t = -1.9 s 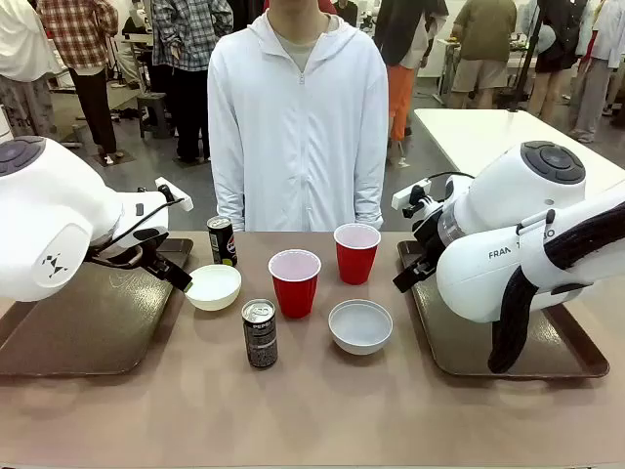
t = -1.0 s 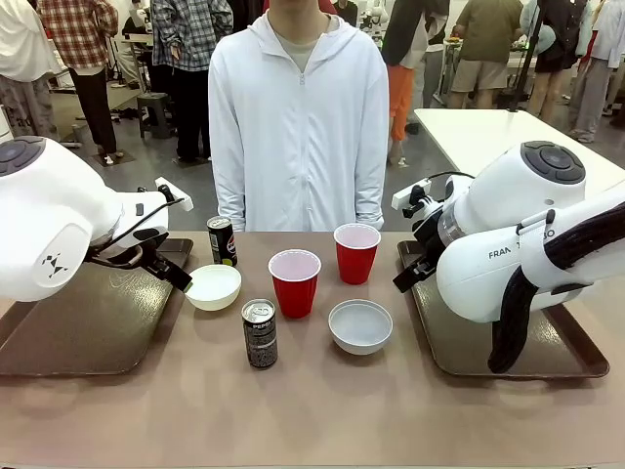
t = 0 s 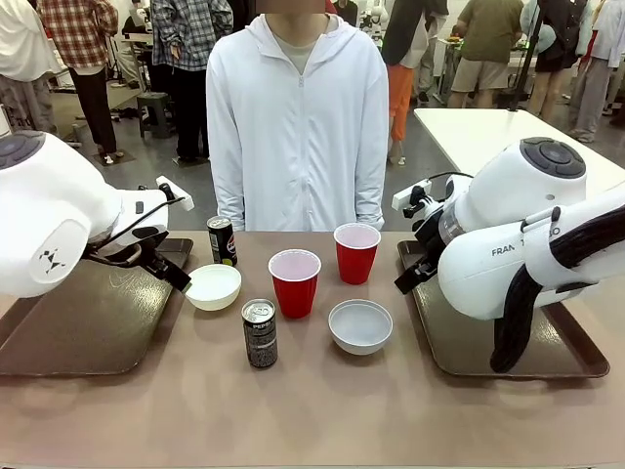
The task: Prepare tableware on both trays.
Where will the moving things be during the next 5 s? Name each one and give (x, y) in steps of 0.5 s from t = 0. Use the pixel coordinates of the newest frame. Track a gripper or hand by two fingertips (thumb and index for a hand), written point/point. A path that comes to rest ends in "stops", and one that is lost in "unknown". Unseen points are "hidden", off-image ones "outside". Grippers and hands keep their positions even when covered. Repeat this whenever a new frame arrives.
red plastic cup: (295, 283) (295, 283) (295, 283) (295, 283) (295, 283) (295, 283) (295, 283) (295, 283) (296, 283) (289, 260) (292, 103)
hand on the right: outside outside outside outside outside outside (333, 224)/(341, 230) (290, 231)/(310, 245) (287, 261)/(313, 278) (278, 259)/(302, 284) (293, 117)/(273, 131)
robot's left gripper: (184, 290)/(154, 267) (121, 313)/(93, 290) (110, 319)/(81, 298) (87, 292)/(67, 291) outside/(1, 283) outside outside outside outside (83, 221)/(41, 233) (141, 241)/(97, 240)
robot's right gripper: (435, 269)/(402, 291) (499, 288)/(460, 312) (517, 303)/(476, 327) (522, 321)/(490, 313) (614, 313)/(602, 280) outside outside stops

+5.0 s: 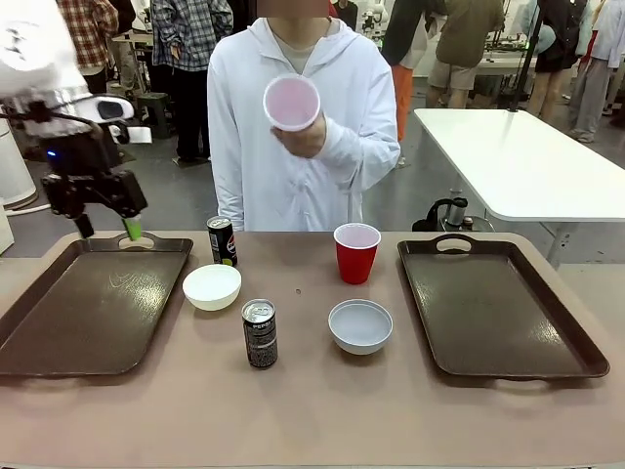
red plastic cup: (292, 103) (312, 98) (377, 148) (441, 197) (505, 247) stops
white bowl: (212, 287) (212, 287) (212, 287) (212, 287) (212, 287) (215, 288) (218, 288) (215, 286) (196, 279) (142, 275) (74, 288)
hand on the right: (293, 117)/(273, 131) (317, 109)/(306, 122) (360, 147)/(354, 158) (402, 185)/(403, 194) (444, 223)/(451, 231) outside outside outside outside outside outside
robot's left gripper: (141, 241)/(97, 240) (209, 264)/(170, 263) (217, 282)/(179, 275) (215, 281)/(178, 274) (215, 285)/(181, 278) (207, 286)/(200, 285) (203, 285)/(203, 285) (201, 283)/(200, 283) (178, 270)/(176, 269) (121, 277)/(119, 277) (50, 287)/(48, 287)

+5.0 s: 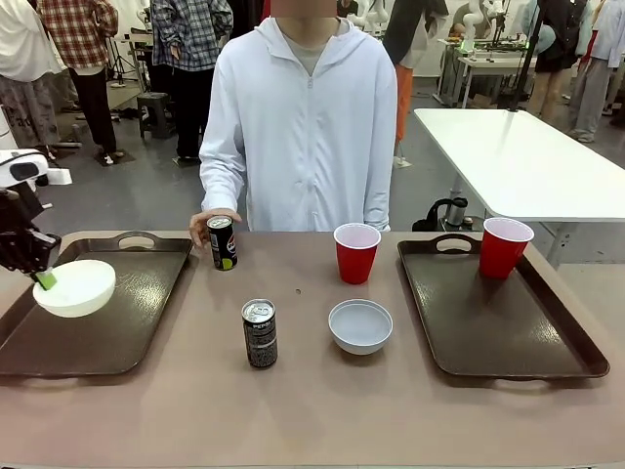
white bowl: (74, 288) (90, 295) (89, 307) (61, 326) (67, 327) (93, 319) (109, 316) (121, 314) stops
black Pepsi can: (223, 243) (209, 232) (186, 230) (149, 242) (136, 247) stops
hand on the left: (240, 220)/(199, 245) (226, 222)/(196, 238) (202, 229)/(178, 238) (164, 243)/(139, 250) (149, 239)/(133, 242) (148, 226)/(146, 224) outside outside outside outside outside
robot's left gripper: (50, 287)/(48, 287) (60, 296)/(59, 296) (77, 299)/(75, 299) (23, 329)/(21, 329) (31, 330)/(29, 330) (79, 313)/(77, 313) (113, 311)/(76, 311) (97, 318)/(69, 316) (73, 309)/(27, 304) stops

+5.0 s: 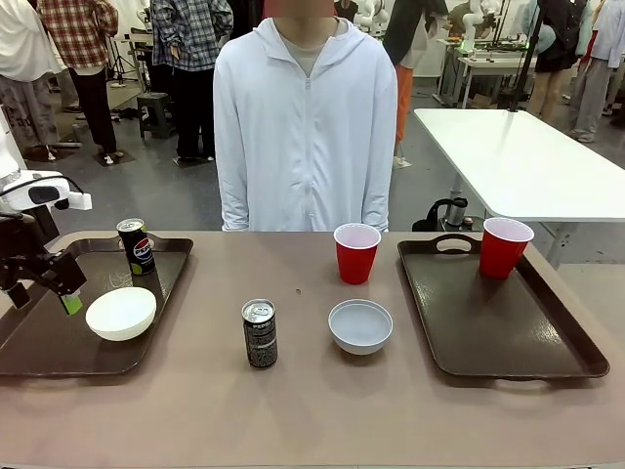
red plastic cup: (356, 253) (356, 253) (356, 253) (358, 254) (360, 275) (363, 294) stops
black Pepsi can: (260, 333) (260, 333) (260, 333) (260, 333) (260, 333) (262, 323) (270, 241) (279, 124) (286, 95) hidden hidden
hand on the right: outside outside (325, 192)/(324, 208) (284, 246)/(296, 270) (259, 289)/(273, 319) (254, 301)/(263, 331) (268, 226)/(264, 251) (289, 118)/(264, 133) (302, 91)/(270, 102) outside outside
robot's left gripper: (73, 312)/(26, 306) (50, 285)/(17, 297) outside outside outside stops
robot's right gripper: outside outside (548, 283)/(502, 262) (486, 281)/(430, 273) (488, 280)/(433, 271) (449, 298)/(398, 295) (435, 303)/(385, 304) (417, 313)/(369, 312) (392, 329)/(367, 329) (385, 316)/(373, 316) (385, 306)/(385, 306)

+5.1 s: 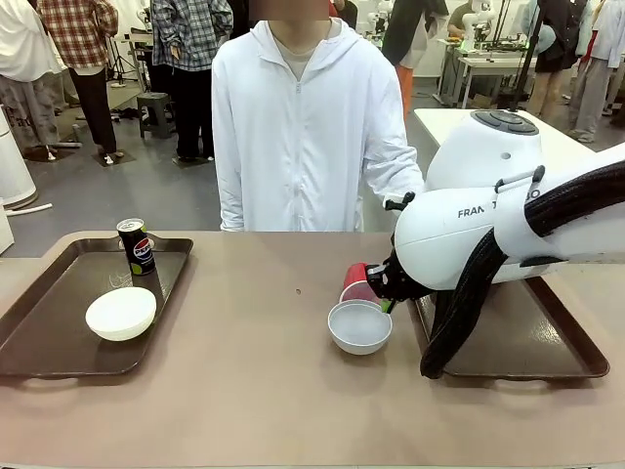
light grey bowl: (359, 327) (359, 327) (359, 327) (359, 327) (362, 328) (364, 328) (400, 313) (469, 287) (493, 268) (475, 279) (467, 294)
hand on the left: outside outside outside outside outside outside outside outside (254, 229)/(246, 232) (318, 248)/(296, 280) (369, 267)/(335, 312)
robot's right gripper: (385, 308)/(385, 308) (392, 310)/(379, 309) (404, 318)/(376, 316) (402, 328)/(383, 327) (396, 329)/(389, 329) (391, 329)/(390, 329) (417, 308)/(416, 308) (533, 281)/(531, 281) (528, 270)/(526, 270) (489, 293)/(488, 293) (492, 291)/(491, 291)

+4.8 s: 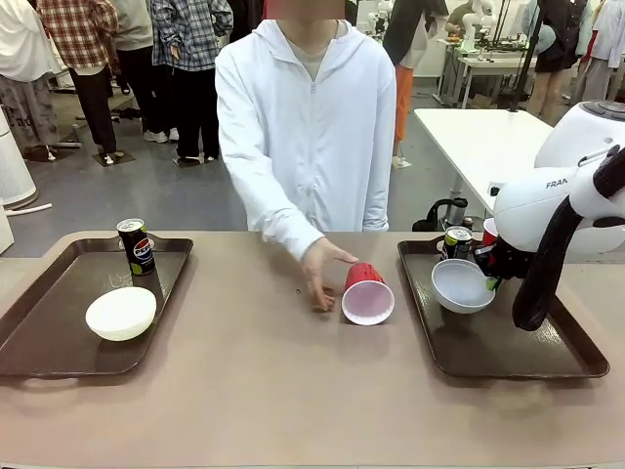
red plastic cup: (368, 294) (371, 295) (311, 172) (254, 118) (142, 204) (66, 262) (68, 265) stops
light grey bowl: (464, 285) (471, 307) stops
hand on the left: (356, 260)/(326, 309) (387, 278)/(348, 317) (330, 176)/(310, 195) (261, 123)/(263, 136) (158, 196)/(131, 194) (93, 247)/(41, 233) outside outside outside outside outside
robot's right gripper: (492, 288)/(491, 288) (501, 309)/(500, 309) (525, 312)/(481, 311) (523, 299)/(486, 298) (545, 279)/(493, 275) (545, 283)/(492, 278) (545, 282)/(491, 277) (539, 282)/(488, 267) (594, 265)/(576, 214) (583, 298)/(577, 253) (583, 298)/(577, 253)

